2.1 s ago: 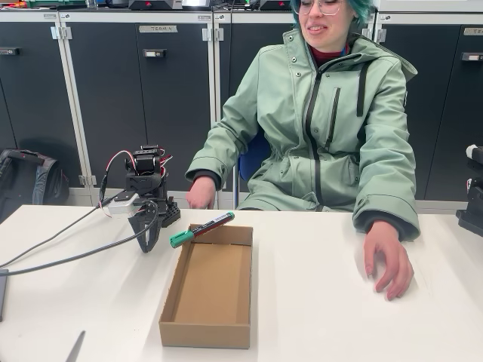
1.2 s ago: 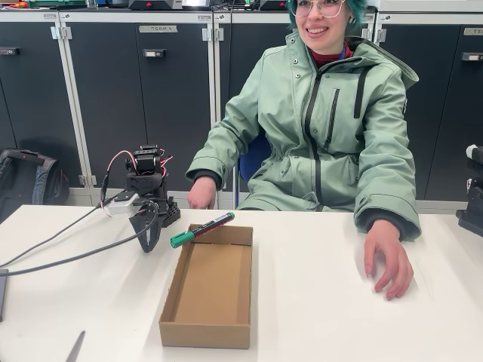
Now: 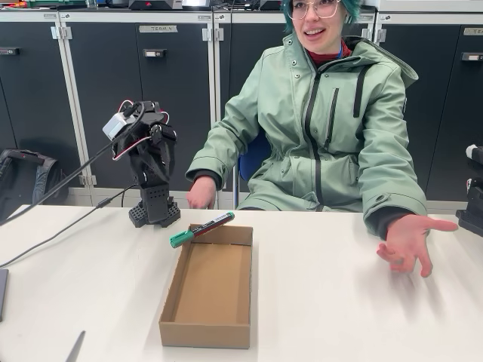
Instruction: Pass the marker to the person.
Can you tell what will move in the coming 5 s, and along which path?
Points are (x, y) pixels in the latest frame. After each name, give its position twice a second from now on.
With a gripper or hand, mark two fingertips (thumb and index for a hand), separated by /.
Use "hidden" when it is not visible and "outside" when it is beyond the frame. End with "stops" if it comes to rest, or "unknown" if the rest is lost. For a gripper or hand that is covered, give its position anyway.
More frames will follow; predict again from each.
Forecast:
hand on the right: (457, 227)/(425, 276) (368, 262)/(394, 285) (384, 247)/(390, 272) (419, 234)/(389, 264) (404, 236)/(361, 257) (388, 241)/(350, 258) (381, 240)/(351, 262) (377, 234)/(348, 262) stops
gripper: (172, 178)/(172, 178) (190, 136)/(190, 136) (207, 148)/(207, 148) (216, 182)/(216, 182) (218, 195)/(218, 195) (213, 209)/(213, 209) (216, 210)/(221, 213) (212, 214)/(221, 219) (208, 217)/(217, 225) (204, 222)/(214, 230) (201, 227)/(211, 236)

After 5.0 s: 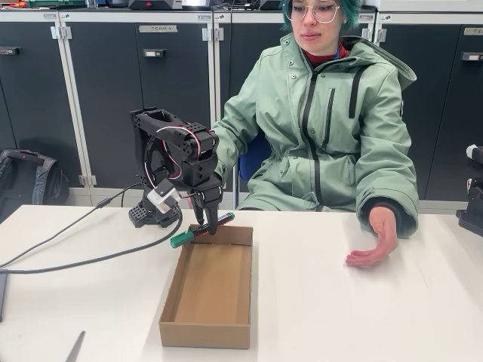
green-capped marker: (202, 230) (202, 230) (202, 229) (201, 224) (203, 211) (211, 179) (223, 134) (278, 106) (319, 131) (325, 155) (319, 152)
hand on the right: (379, 237)/(346, 262) (379, 235)/(347, 262) (376, 235)/(347, 260) (373, 235)/(345, 255) (373, 235)/(342, 249) (355, 223)/(318, 232) (324, 203)/(279, 208) (349, 199)/(291, 204) (351, 199)/(294, 208) (361, 231)/(310, 253) (361, 231)/(311, 252)
gripper: (201, 227)/(211, 236) (199, 231)/(210, 241) (199, 232)/(208, 240) (198, 232)/(202, 235) (201, 224)/(204, 227) (206, 189)/(208, 189) (222, 135)/(224, 128) (285, 109)/(288, 101) (322, 131)/(325, 125) (328, 150)/(331, 145) (321, 150)/(325, 146)

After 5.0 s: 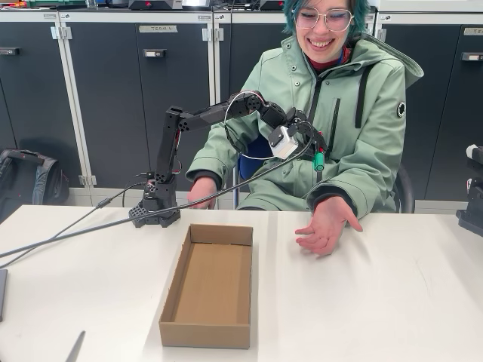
green-capped marker: (319, 152) (317, 159) (314, 165) (318, 192) (325, 206) (326, 210) (342, 231) (352, 204) (359, 167) (300, 178) (300, 253)
hand on the left: (211, 210)/(202, 213) (211, 210)/(202, 213) (211, 210)/(202, 213) (211, 210)/(202, 213) (211, 210)/(202, 213) (211, 210)/(202, 213) (211, 210)/(202, 213) (211, 210)/(203, 213) (211, 210)/(203, 213) (211, 210)/(203, 213) (218, 159)/(208, 162)
hand on the right: (361, 231)/(311, 252) (360, 222)/(312, 244) (358, 214)/(314, 236) (358, 213)/(315, 237) (361, 215)/(316, 238) (361, 217)/(318, 241) (349, 222)/(328, 239) (350, 197)/(344, 211) (355, 164)/(361, 175) (300, 184)/(297, 202) (315, 252)/(315, 260)
gripper: (321, 150)/(325, 146) (321, 150)/(325, 146) (320, 155)/(324, 151) (320, 189)/(325, 186) (328, 203)/(333, 200) (330, 207)/(334, 204) (330, 208)/(344, 199) (328, 210)/(343, 201) (323, 206)/(338, 196) (306, 203)/(322, 195) (296, 190)/(297, 189)

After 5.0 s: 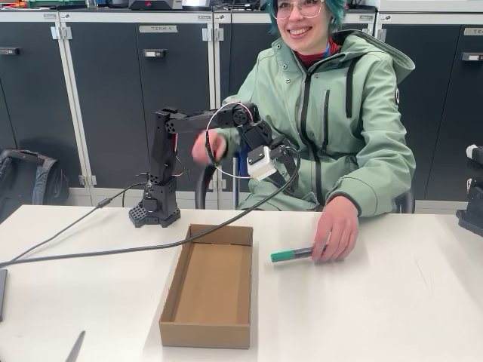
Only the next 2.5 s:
green-capped marker: (300, 253) (293, 269) (281, 270) (275, 274) (271, 268) (266, 246)
hand on the left: (218, 159)/(208, 162) (250, 40)/(244, 34) (260, 57)/(252, 52) (276, 86)/(268, 90) (270, 90)/(262, 98) (265, 88)/(259, 95)
hand on the right: (315, 252)/(315, 260) (294, 259)/(303, 272) (278, 262)/(290, 270) (271, 267)/(285, 274) (267, 259)/(281, 269) (268, 238)/(274, 250)
gripper: (296, 190)/(297, 189) (284, 185)/(285, 185) (282, 185)/(282, 184) stops

